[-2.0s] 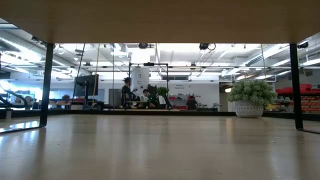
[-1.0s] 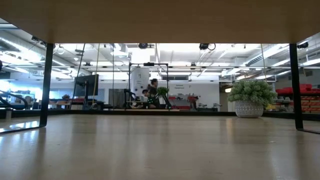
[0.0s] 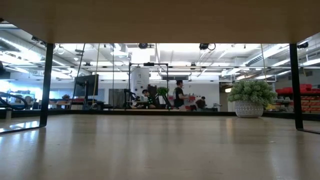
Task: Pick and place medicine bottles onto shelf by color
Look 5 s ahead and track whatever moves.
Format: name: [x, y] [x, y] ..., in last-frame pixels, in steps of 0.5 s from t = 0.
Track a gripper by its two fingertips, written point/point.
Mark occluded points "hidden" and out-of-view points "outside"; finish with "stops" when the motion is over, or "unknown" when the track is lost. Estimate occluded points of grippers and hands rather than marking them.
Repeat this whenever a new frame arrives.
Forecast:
right gripper: outside outside outside outside outside outside [229, 42]/[230, 39] [231, 45]/[232, 42] [235, 48]/[236, 46] [242, 45]/[242, 42] [247, 38]/[247, 36]

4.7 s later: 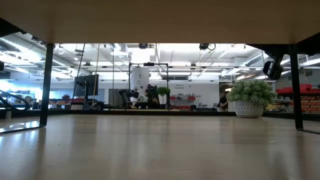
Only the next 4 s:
right gripper: [245, 42]/[245, 40] [248, 35]/[249, 33] outside outside outside outside outside outside outside

